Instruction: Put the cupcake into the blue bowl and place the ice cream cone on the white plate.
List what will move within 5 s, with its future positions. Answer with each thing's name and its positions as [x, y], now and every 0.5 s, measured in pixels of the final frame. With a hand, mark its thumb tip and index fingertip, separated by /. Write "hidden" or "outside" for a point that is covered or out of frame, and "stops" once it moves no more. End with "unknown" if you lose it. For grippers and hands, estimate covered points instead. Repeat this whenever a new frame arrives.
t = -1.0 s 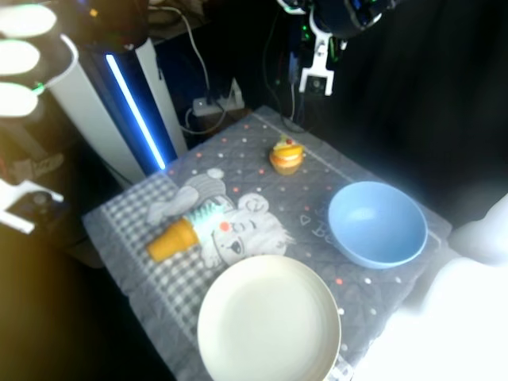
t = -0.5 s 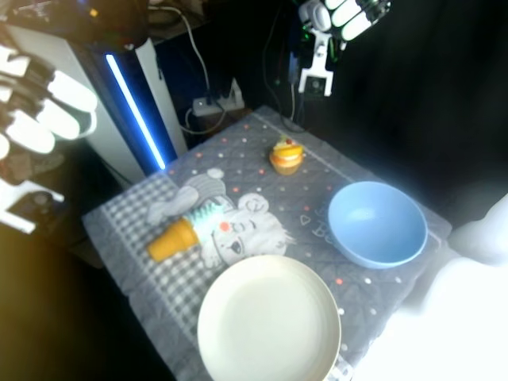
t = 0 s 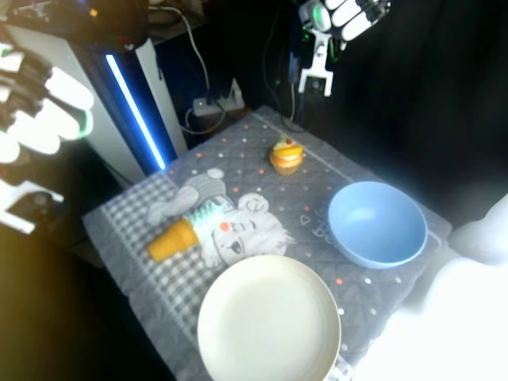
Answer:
cupcake with yellow topping: [287, 156] [287, 156] [287, 156] [287, 156] [287, 156] [287, 156] [286, 155] [283, 153] [281, 148] [294, 140] [336, 118]
toy ice cream cone: [187, 232] [187, 232] [187, 232] [187, 232] [187, 232] [187, 232] [187, 232] [187, 232] [185, 232] [185, 233] [202, 236]
left robot hand: [87, 110]/[90, 103] [58, 109]/[54, 105] [98, 87]/[78, 77] [140, 184]/[185, 180] [158, 195]/[211, 201] [172, 206]/[223, 218] [179, 215]/[222, 229] [177, 221]/[214, 233] [176, 225]/[199, 240] [172, 226]/[191, 244] [179, 226]/[198, 253]
right robot hand: [314, 10]/[332, 5] [327, 6]/[351, 6] [317, 33]/[347, 44] [288, 97]/[318, 98] [267, 98]/[309, 132] [258, 106]/[296, 154] [259, 118]/[287, 163] [264, 130]/[284, 168] [267, 134]/[281, 161] [280, 129]/[292, 151] [314, 114]/[334, 123]

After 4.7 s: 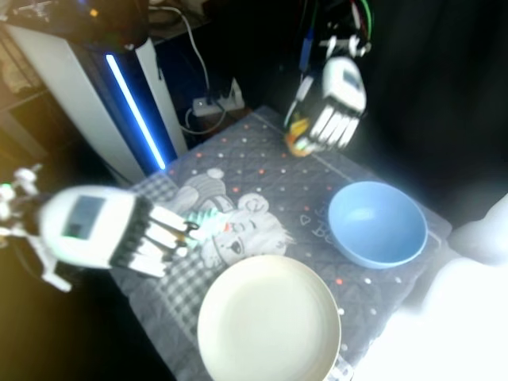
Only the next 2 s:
cupcake with yellow topping: [301, 137] [360, 106] [374, 131] [377, 172] [380, 212]
toy ice cream cone: [186, 233] [212, 238] [230, 258] [247, 282] [263, 306]
left robot hand: [170, 226]/[189, 244] [184, 226]/[203, 259] [202, 233]/[242, 275] [220, 241]/[287, 291] [238, 248]/[332, 306]
right robot hand: [286, 127]/[297, 147] [332, 105]/[359, 108] [342, 126]/[389, 141] [343, 157]/[411, 192] [344, 189]/[433, 244]

